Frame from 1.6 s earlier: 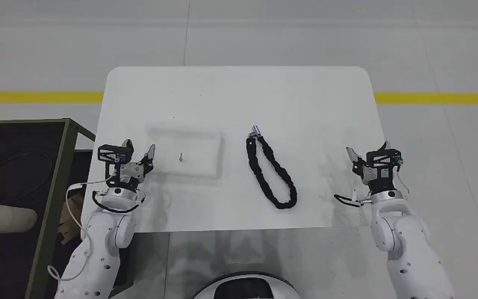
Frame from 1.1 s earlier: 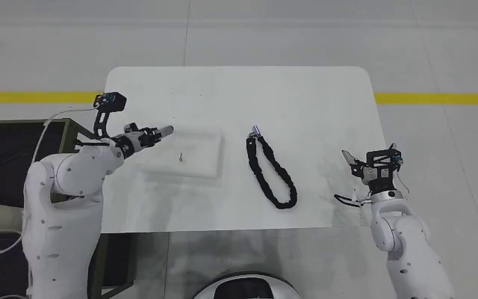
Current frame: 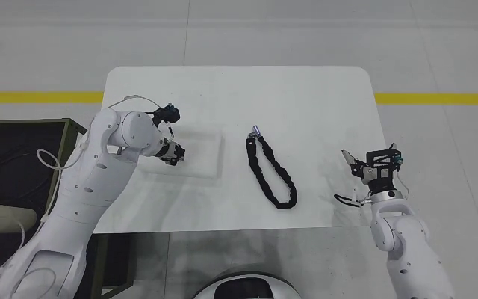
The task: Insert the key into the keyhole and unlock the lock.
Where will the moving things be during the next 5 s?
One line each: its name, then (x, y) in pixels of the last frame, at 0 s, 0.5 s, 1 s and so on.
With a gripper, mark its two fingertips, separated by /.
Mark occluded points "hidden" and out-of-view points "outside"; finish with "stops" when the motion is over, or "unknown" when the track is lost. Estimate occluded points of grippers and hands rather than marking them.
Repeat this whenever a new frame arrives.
black sleeved chain lock: (270, 170) (270, 170) (270, 170) (270, 170) (270, 170) (270, 170) (270, 170) (270, 170) (272, 171) (265, 175) (255, 179)
robot's left gripper: (178, 157)/(186, 158) (174, 153)/(174, 153) (176, 122)/(176, 122) (164, 110)/(164, 110) stops
robot's right gripper: (341, 152)/(390, 145) (341, 152)/(390, 145) (341, 152)/(390, 145) (341, 152)/(390, 145) (337, 151)/(385, 144) (261, 160)/(289, 134) (254, 151)/(275, 137) (257, 148)/(270, 140) (265, 140)/(265, 140) (269, 145)/(269, 144) (251, 158)/(251, 158)

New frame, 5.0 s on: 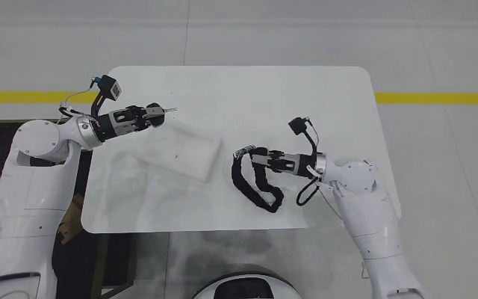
small silver key: (170, 110) (176, 114) (181, 117) (195, 129) (209, 140) (214, 147) (218, 148) (216, 147) (216, 152) (220, 160) (221, 161)
black sleeved chain lock: (255, 179) (251, 175) (247, 171) (248, 168) (249, 164) (247, 166) (247, 168) (248, 168) (252, 171) (254, 176) (253, 178)
robot's left gripper: (164, 110)/(164, 110) (164, 110)/(164, 110) (176, 118)/(176, 117) (200, 132)/(200, 132) (204, 140)/(204, 140) (208, 147)/(208, 147) (213, 148)/(213, 148) (212, 149)/(211, 149) (211, 155)/(211, 155) (215, 160)/(215, 160) (215, 162)/(215, 162)
robot's right gripper: (251, 158)/(251, 158) (250, 153)/(250, 153) (251, 153)/(250, 153) (250, 142)/(250, 143) (245, 148)/(244, 149) (243, 150)/(242, 150) (243, 153)/(243, 153) (241, 154)/(240, 154) (248, 161)/(248, 161) stops

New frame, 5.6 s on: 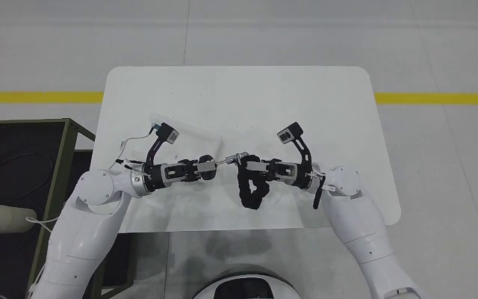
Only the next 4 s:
small silver key: (222, 162) (223, 163) (223, 161) (223, 159) (225, 155) (226, 152) (237, 144) (251, 135) (265, 126)
black sleeved chain lock: (252, 180) (247, 181) (247, 180) (246, 178) (247, 175) (249, 172) (253, 168) (257, 165) (261, 161)
robot's left gripper: (217, 164)/(217, 164) (218, 166)/(218, 166) (220, 164)/(220, 165) (220, 161)/(220, 162) (220, 161)/(220, 162) (207, 149)/(217, 165) (186, 133)/(216, 179) stops
robot's right gripper: (244, 167)/(244, 167) (240, 168)/(240, 168) (242, 165)/(242, 165) (241, 163)/(241, 163) (242, 161)/(242, 161) (244, 156)/(244, 156) (271, 142)/(271, 142) (270, 137)/(270, 137) (286, 129)/(286, 129)

